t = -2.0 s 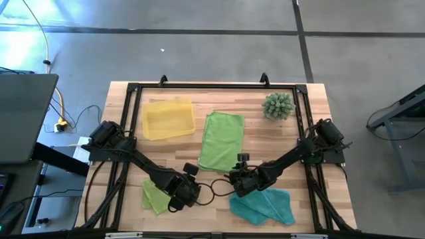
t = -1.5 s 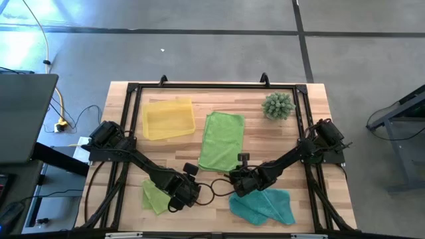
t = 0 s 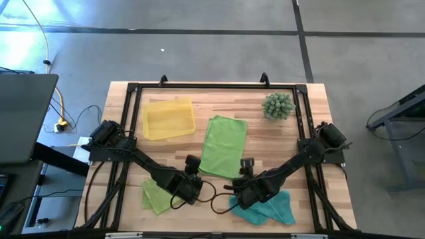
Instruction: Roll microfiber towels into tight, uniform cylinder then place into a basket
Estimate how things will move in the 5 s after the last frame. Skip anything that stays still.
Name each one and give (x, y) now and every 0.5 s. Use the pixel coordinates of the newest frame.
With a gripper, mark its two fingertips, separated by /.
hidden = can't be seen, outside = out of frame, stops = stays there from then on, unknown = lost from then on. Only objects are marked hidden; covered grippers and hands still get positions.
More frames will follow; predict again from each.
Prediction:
robot's left gripper: (199, 170)/(198, 174) (206, 153)/(205, 158) (217, 159)/(216, 163) (210, 159)/(210, 164) (206, 163)/(205, 169) (211, 171)/(209, 177) (208, 174)/(205, 180) (208, 172)/(205, 178) (207, 176)/(204, 181) (210, 175)/(206, 180) (209, 176)/(208, 179)
robot's right gripper: (241, 179)/(240, 171) (265, 151)/(265, 145) (253, 154)/(254, 148) (242, 162)/(242, 153) (234, 155)/(237, 148) (233, 146)/(236, 138) (248, 164)/(244, 156) (247, 165)/(242, 158) (245, 167)/(240, 160) (245, 170)/(240, 163) (243, 170)/(240, 166)

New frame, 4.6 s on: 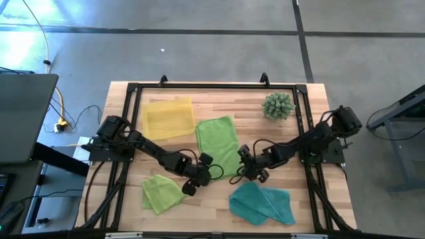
robot's left gripper: (210, 175)/(207, 180) (209, 177)/(208, 179) (209, 178)/(209, 179) (210, 170)/(210, 170) (207, 163)/(207, 163) stops
robot's right gripper: (244, 170)/(239, 163) (243, 169)/(241, 167) (242, 170)/(242, 170) (240, 167)/(240, 167) (241, 160)/(241, 160) (242, 161)/(243, 158) (239, 163)/(239, 160) (234, 163)/(235, 161) (237, 161)/(237, 159) (235, 166)/(234, 160) (236, 166)/(236, 159)

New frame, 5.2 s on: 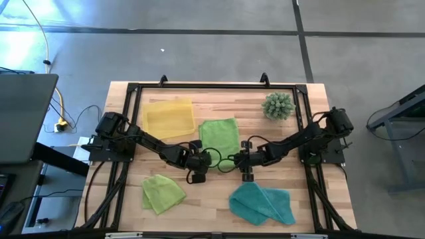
green microfiber towel: (220, 143) (220, 143) (220, 143) (220, 143) (220, 143) (219, 146) (221, 148) (222, 145) (221, 147) (219, 150) (217, 152)
robot's left gripper: (207, 161)/(207, 162) (201, 161)/(201, 167) (208, 165)/(207, 171) (207, 164)/(206, 169) (206, 165)/(206, 170) (205, 172)/(205, 172) (207, 172)/(207, 172) (206, 165)/(206, 165) (205, 176)/(205, 176) (204, 170)/(205, 171) (203, 182)/(203, 183)
robot's right gripper: (237, 166)/(237, 160) (237, 165)/(237, 161) (237, 165)/(237, 161) (237, 165)/(237, 161) (237, 165)/(237, 161) (237, 168)/(237, 166) (237, 171)/(237, 171) (237, 164)/(237, 164) (238, 170)/(238, 170) (237, 165)/(238, 165) (238, 172)/(238, 172)

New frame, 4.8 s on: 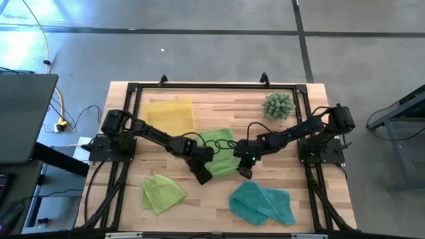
robot's right gripper: (238, 170)/(238, 170) (238, 172)/(238, 172) (236, 165)/(236, 165) (236, 163)/(235, 158) (237, 166)/(235, 160) (234, 170)/(232, 165) (233, 164)/(231, 159) (234, 166)/(232, 157) (238, 162)/(236, 155) (239, 170)/(236, 163) (234, 166)/(232, 159)

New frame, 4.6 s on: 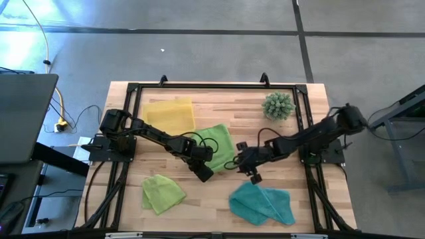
robot's left gripper: (202, 175)/(203, 175) (203, 175)/(203, 176) (203, 176)/(203, 177) (202, 175)/(203, 176) (194, 163)/(195, 167) (197, 172)/(198, 177) (199, 174)/(200, 182) (201, 160)/(201, 167) (203, 168)/(201, 178) (201, 164)/(200, 173) (199, 161)/(200, 167)
robot's right gripper: (236, 172)/(233, 165) (234, 166)/(232, 159) (234, 165)/(232, 157) (233, 162)/(233, 162) (233, 162)/(233, 162) (233, 162)/(232, 162) (232, 162)/(232, 162) (231, 161)/(231, 160) stops

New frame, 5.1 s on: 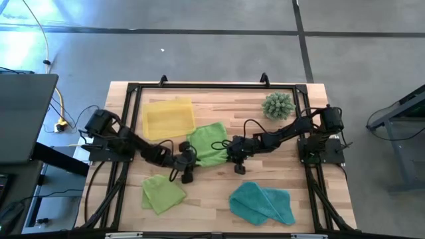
green microfiber towel: (209, 145) (210, 144) (210, 144) (210, 145) (211, 147) (211, 148) (210, 148) (209, 148) (209, 148) (208, 153) (212, 153)
robot's left gripper: (200, 161)/(200, 165) (201, 165)/(201, 165) (201, 165)/(201, 166) (202, 167)/(202, 167) (202, 169)/(202, 170) (201, 169)/(202, 169) (199, 170)/(199, 170) (198, 170)/(199, 170) (199, 170)/(199, 170) (198, 172)/(198, 173) (200, 173)/(201, 173)
robot's right gripper: (228, 162)/(228, 160) (232, 164)/(230, 159) (230, 161)/(229, 155) (229, 157)/(229, 155) (231, 164)/(231, 164) (232, 155)/(232, 155) (229, 154)/(229, 151) (231, 160)/(229, 155) (228, 159)/(225, 151) (228, 162)/(228, 161) (229, 166)/(229, 166)

